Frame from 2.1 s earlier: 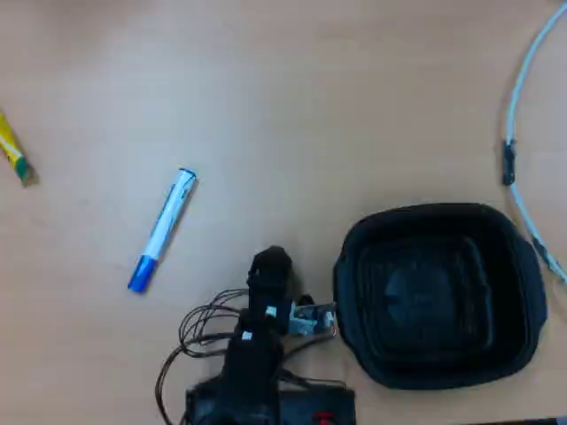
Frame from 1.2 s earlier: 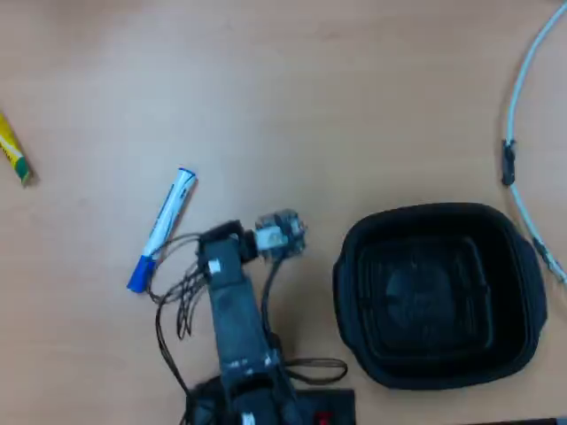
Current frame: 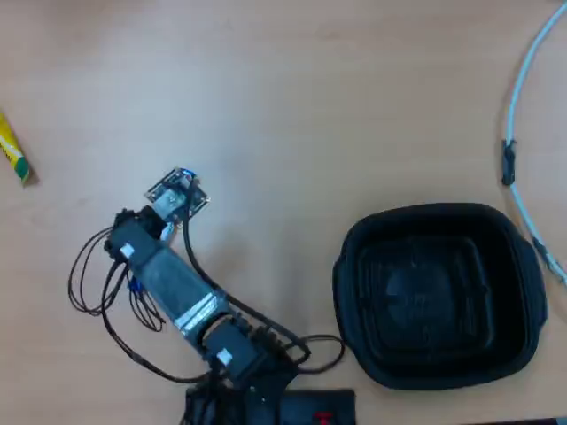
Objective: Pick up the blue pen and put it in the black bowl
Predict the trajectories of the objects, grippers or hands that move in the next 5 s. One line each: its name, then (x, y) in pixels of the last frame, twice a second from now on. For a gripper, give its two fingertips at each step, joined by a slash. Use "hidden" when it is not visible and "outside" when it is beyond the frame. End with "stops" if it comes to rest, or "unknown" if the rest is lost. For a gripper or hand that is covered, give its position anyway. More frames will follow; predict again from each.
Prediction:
blue and white marker pen: (162, 230) (162, 230) (162, 230) (162, 230) (162, 230) (161, 229) (159, 224) (166, 223) (198, 212) (253, 202) (305, 219)
black robot gripper: (162, 245)/(136, 222) (163, 246)/(117, 219) (169, 246)/(113, 220) (172, 244)/(122, 219) (175, 242)/(134, 218) (171, 237)/(138, 217) (165, 232)/(147, 217) (169, 232)/(156, 218) (198, 222)/(189, 207) (245, 213)/(241, 195) (294, 229)/(296, 212)

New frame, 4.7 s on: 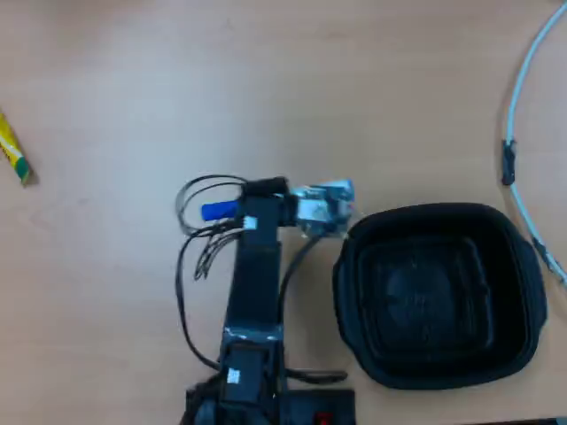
blue and white marker pen: (278, 200) (322, 232) (366, 265) (403, 290) (403, 298) (403, 302) (416, 298) (437, 289) (438, 284) stops
black robot gripper: (267, 212)/(265, 192) (312, 241)/(316, 225) (357, 271)/(367, 259) (393, 295)/(410, 285) (393, 300)/(410, 292) (394, 304)/(411, 295) (396, 303)/(422, 294) (398, 294)/(434, 281) (396, 272)/(424, 250) (372, 238)/(388, 217) (330, 209)/(335, 199)

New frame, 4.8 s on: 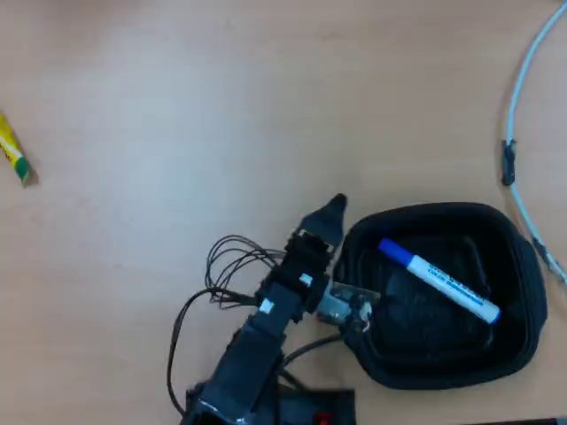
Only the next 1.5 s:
black robot gripper: (337, 206)/(343, 196) (319, 214)/(324, 205) (301, 222)/(304, 213) (283, 229)/(285, 222)

